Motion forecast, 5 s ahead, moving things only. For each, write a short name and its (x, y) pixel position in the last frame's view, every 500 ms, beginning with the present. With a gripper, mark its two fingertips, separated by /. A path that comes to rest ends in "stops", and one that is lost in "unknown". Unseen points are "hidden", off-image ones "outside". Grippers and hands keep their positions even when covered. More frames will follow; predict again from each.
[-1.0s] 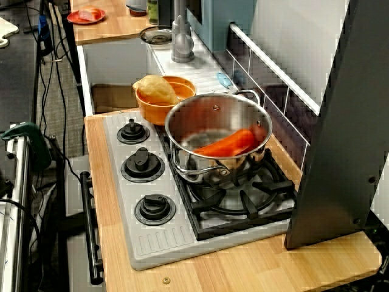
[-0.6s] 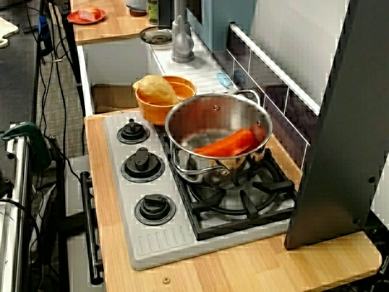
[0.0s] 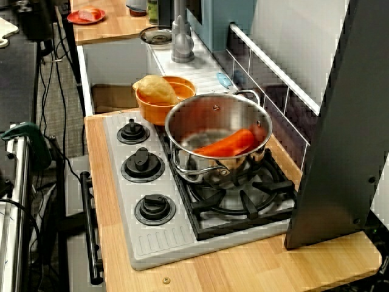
black robot gripper: (39, 39)/(54, 21) (74, 40)/(93, 25) (92, 50)/(113, 35) (121, 64)/(139, 47) (140, 70)/(155, 52) (140, 78)/(154, 60) (136, 87)/(149, 69) (138, 90)/(149, 73) (144, 98)/(154, 80) (142, 110)/(151, 91) (143, 114)/(153, 96)

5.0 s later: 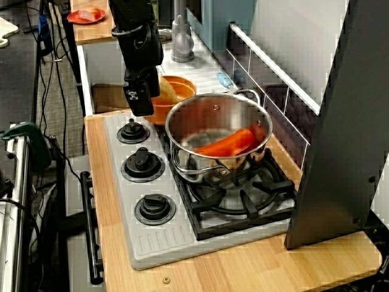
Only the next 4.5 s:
orange plastic pot: (165, 100) (155, 98) (145, 96) (136, 94) (134, 92) (137, 73) (147, 42) (157, 26) (165, 16) (174, 6)
tan toy chicken: (157, 91) (147, 90) (137, 90) (129, 89) (125, 89) (126, 71) (134, 40) (143, 24) (153, 14) (162, 4)
black robot gripper: (143, 114)/(153, 96) (138, 116)/(145, 99) (132, 118)/(138, 102) (127, 118)/(131, 103) (125, 108)/(129, 96) (129, 83)/(132, 71) (140, 50)/(143, 38) (151, 33)/(153, 21) (162, 23)/(163, 11) (172, 13)/(172, 2)

